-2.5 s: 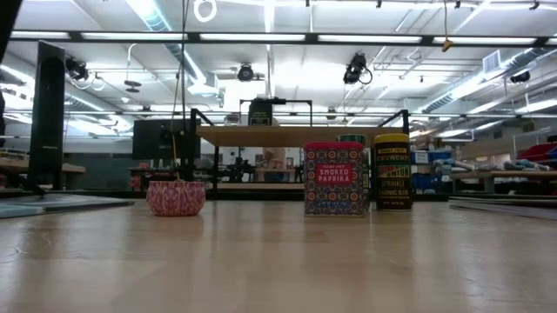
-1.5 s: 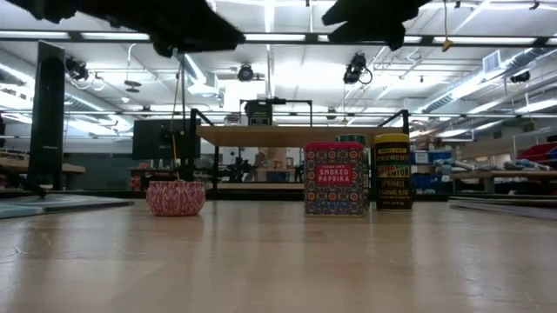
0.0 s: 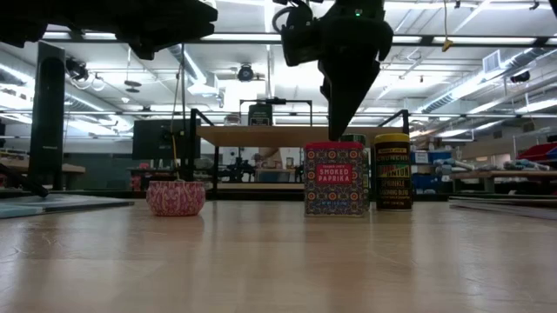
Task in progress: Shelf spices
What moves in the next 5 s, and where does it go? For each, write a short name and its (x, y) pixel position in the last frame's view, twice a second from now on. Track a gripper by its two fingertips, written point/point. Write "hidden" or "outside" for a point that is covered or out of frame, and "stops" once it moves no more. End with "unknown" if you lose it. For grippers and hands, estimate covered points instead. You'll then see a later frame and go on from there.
red smoked paprika tin: (334, 179) (333, 179) (331, 179) (330, 179) (330, 179) (330, 179) (330, 179) (330, 178) (304, 98) (302, 74) (305, 89)
robot's right gripper: (338, 135)/(335, 140) (332, 133)/(330, 143) (314, 121)/(314, 127) (288, 91)/(292, 97) (327, 96)/(323, 111) (334, 138)/(330, 148) (342, 167)/(336, 171) (344, 166)/(339, 171) (322, 98)/(316, 107) (306, 55)/(303, 61) (314, 81)/(313, 84)

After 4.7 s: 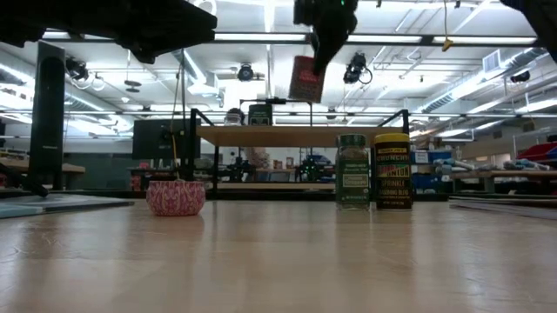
red smoked paprika tin: (307, 79) (304, 96) (299, 108) (298, 114) stops
robot's left gripper: (214, 35)/(216, 23) (216, 39)/(219, 30) (218, 78)/(222, 73) (218, 80)/(222, 75) (218, 80)/(222, 75) (219, 79)/(222, 74) (219, 79)/(222, 74) (219, 82)/(222, 78) stops
robot's right gripper: (315, 73)/(313, 76) (311, 88)/(310, 90) (306, 105)/(304, 107) (304, 112)/(302, 113) (302, 111)/(301, 112) (301, 111)/(299, 111) (297, 106)/(295, 104) (287, 81)/(286, 79) (288, 77)/(288, 77) (298, 82)/(298, 82) (307, 87)/(307, 87)

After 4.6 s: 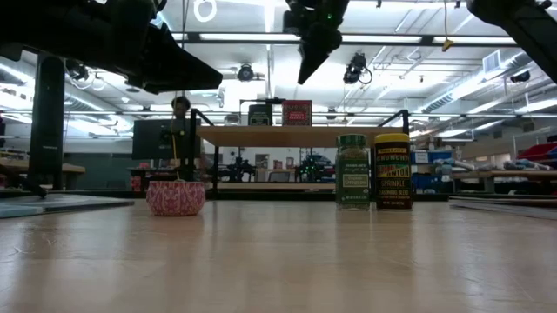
robot's right gripper: (300, 83)/(300, 83) (308, 87)/(308, 87) (305, 94)/(305, 94) (296, 108)/(296, 108) (293, 107)/(293, 107) (292, 107)/(292, 107) (291, 107)/(291, 107) (289, 105)/(289, 105) (286, 104)/(286, 104) (281, 108)/(281, 108) (282, 109)/(282, 109)

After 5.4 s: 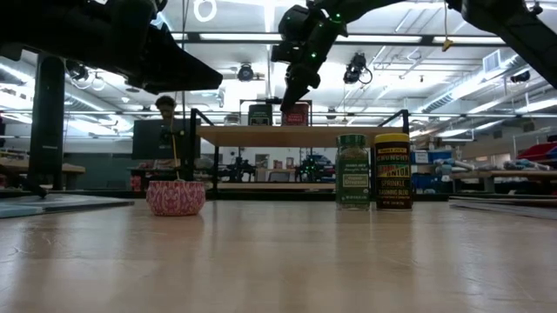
green-lidded glass spice jar: (352, 172) (352, 172) (352, 172) (352, 172) (352, 172) (352, 172) (352, 172) (356, 172) (332, 101) (329, 85) (332, 89)
robot's left gripper: (219, 85)/(221, 80) (219, 85)/(221, 81) (218, 87)/(221, 83) (220, 81)/(222, 75) (221, 73)/(223, 65) (221, 72)/(223, 63) (221, 72)/(222, 63) stops
robot's right gripper: (282, 110)/(282, 110) (281, 109)/(281, 109) (284, 86)/(284, 86) (313, 52)/(313, 54) (332, 47)/(322, 64) (357, 119)/(346, 127) (357, 146)/(348, 155) (355, 148)/(350, 154) (339, 84)/(332, 94) (327, 48)/(325, 53) (333, 71)/(332, 75)

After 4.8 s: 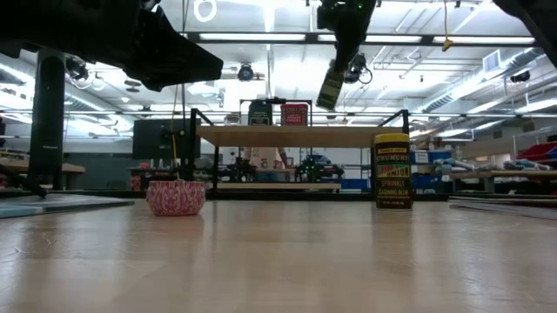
green-lidded glass spice jar: (332, 86) (332, 92) (332, 99) (332, 103) (332, 103) (332, 105) stops
robot's right gripper: (336, 71)/(336, 75) (338, 73)/(338, 78) (334, 90)/(334, 94) (335, 89)/(335, 94) (335, 88)/(335, 94) (334, 92)/(335, 97) (334, 92)/(335, 97) (330, 91)/(331, 96) (327, 89)/(328, 95) (318, 78)/(318, 82) (330, 79)/(330, 80)

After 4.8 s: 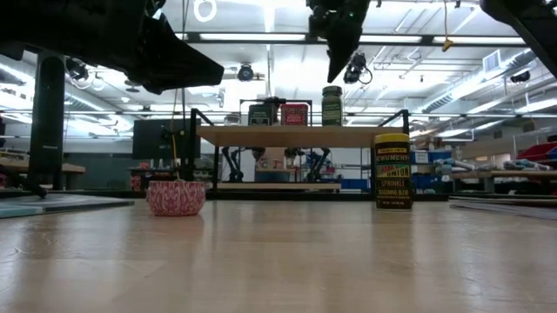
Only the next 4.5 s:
green-lidded glass spice jar: (332, 109) (332, 109) (328, 109) (324, 110) stops
robot's right gripper: (329, 79)/(328, 82) (338, 86)/(338, 86) (338, 108)/(338, 108) (340, 114)/(340, 114) (332, 110)/(332, 110) (322, 109)/(322, 109) (322, 112)/(322, 112) (318, 123)/(318, 123) (323, 123)/(323, 123) (323, 110)/(323, 110)

